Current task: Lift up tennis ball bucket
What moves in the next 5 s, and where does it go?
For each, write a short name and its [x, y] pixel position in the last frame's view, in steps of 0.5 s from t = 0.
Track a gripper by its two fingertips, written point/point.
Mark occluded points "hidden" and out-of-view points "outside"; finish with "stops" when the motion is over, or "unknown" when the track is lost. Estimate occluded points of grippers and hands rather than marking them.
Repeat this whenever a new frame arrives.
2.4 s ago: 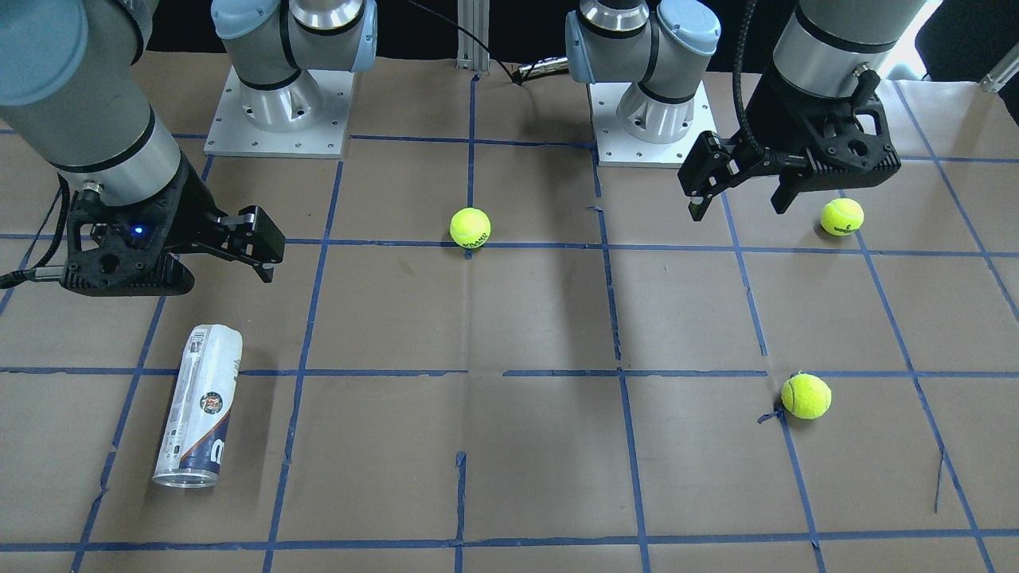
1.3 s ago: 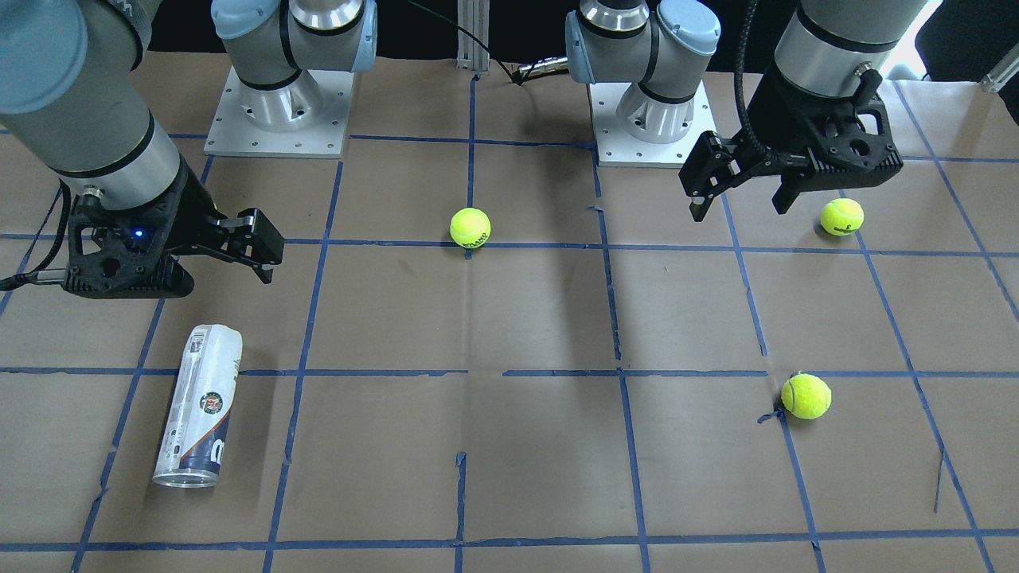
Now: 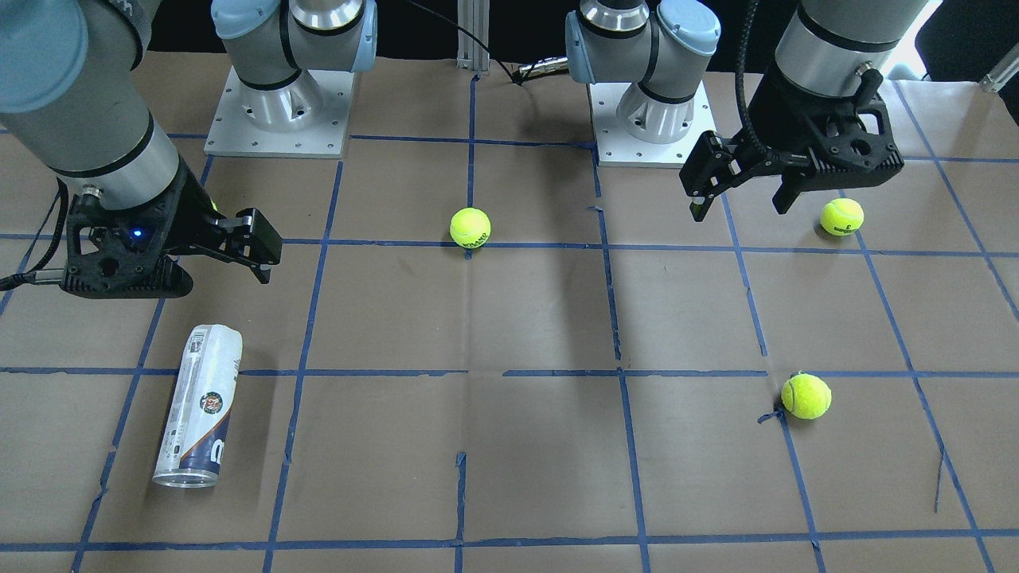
clear tennis ball can with white label: [199, 406] [199, 406] [199, 406] [199, 406] [199, 406] [199, 406] [199, 406] [200, 407] [201, 407] [272, 407] [353, 412]
robot's right gripper: [265, 278]/[182, 280] [256, 286]/[172, 290] [234, 340]/[154, 345] [220, 388]/[147, 390] [215, 411]/[146, 410] [221, 419]/[154, 418] [231, 422]/[167, 422] [237, 417]/[178, 417] [230, 418]/[183, 418] [265, 420]/[216, 424] [396, 408]/[344, 416]

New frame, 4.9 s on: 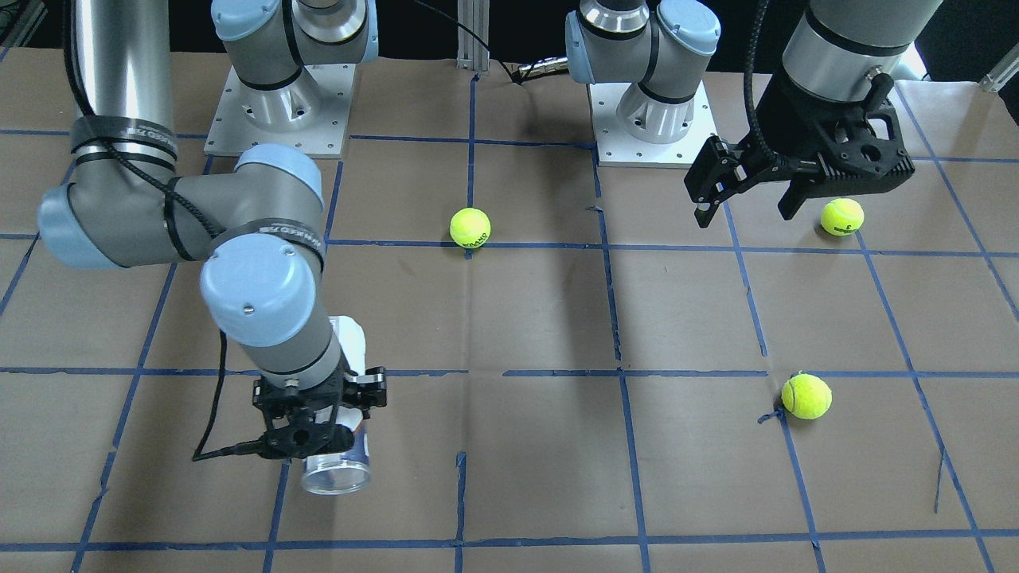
clear tennis ball can with white label: [337, 407] [391, 423] [426, 436] [445, 449] [454, 455] [452, 455] [454, 460] stops
robot's left gripper: [779, 215]/[703, 222] [780, 213]/[704, 220] [781, 214]/[704, 221] [782, 214]/[706, 222] [782, 217]/[705, 225] [782, 218]/[706, 225] [780, 218]/[704, 225] [770, 220]/[695, 226] [738, 278]/[668, 283] [668, 417]/[608, 417] [599, 473]/[547, 467]
robot's right gripper: [363, 412]/[311, 418] [434, 405]/[386, 428] [462, 422]/[433, 463] [476, 429]/[461, 473] [474, 439]/[463, 483] [473, 434]/[462, 483] [481, 428]/[467, 488] [487, 422]/[453, 485] [373, 384]/[294, 427] [261, 292]/[174, 301] [256, 262]/[172, 264]

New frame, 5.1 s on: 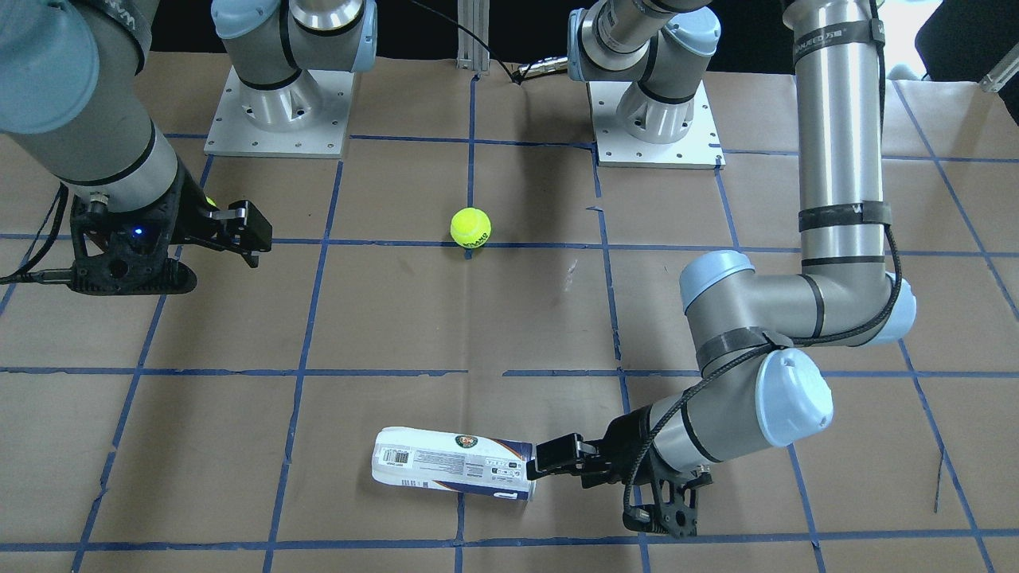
clear tennis ball can with white label: [455, 463] [457, 461] [459, 459] [481, 445] [519, 438] [562, 444] [605, 451] [607, 455] [598, 457] [564, 429] [554, 417]
robot's left gripper: [581, 478]/[531, 470] [535, 466]/[492, 458] [503, 454]/[493, 452] [493, 433]/[490, 433] [540, 412]/[538, 412] [610, 414]/[607, 414] [599, 430]/[596, 430] [576, 443]/[573, 443] [596, 444]/[556, 436] [647, 397]/[562, 384] [700, 333]/[609, 324]

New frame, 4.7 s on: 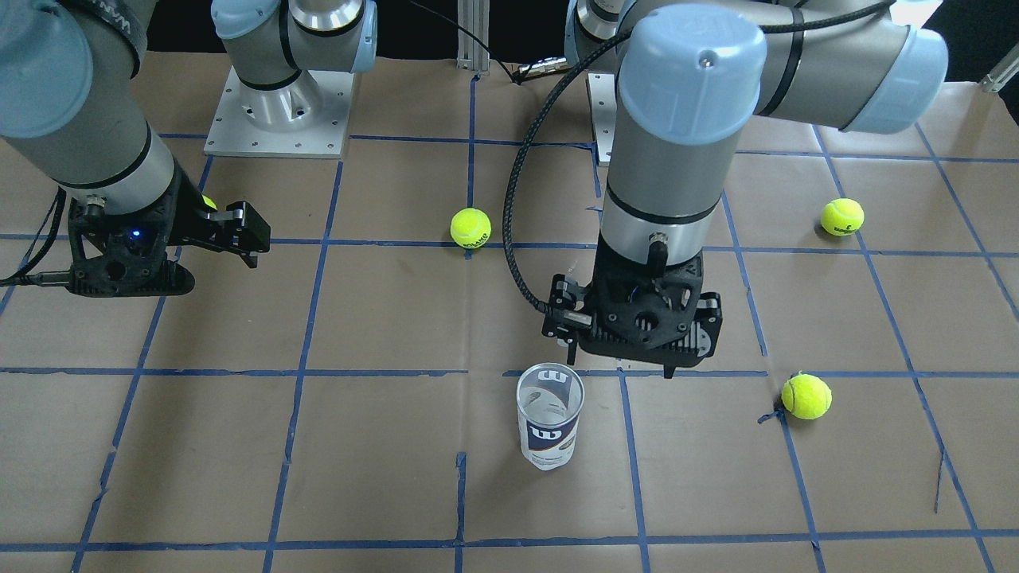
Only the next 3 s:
robot's left gripper: [663, 372]/[576, 360] [725, 313]/[634, 307] [754, 274]/[669, 272] [752, 259]/[669, 259] stops

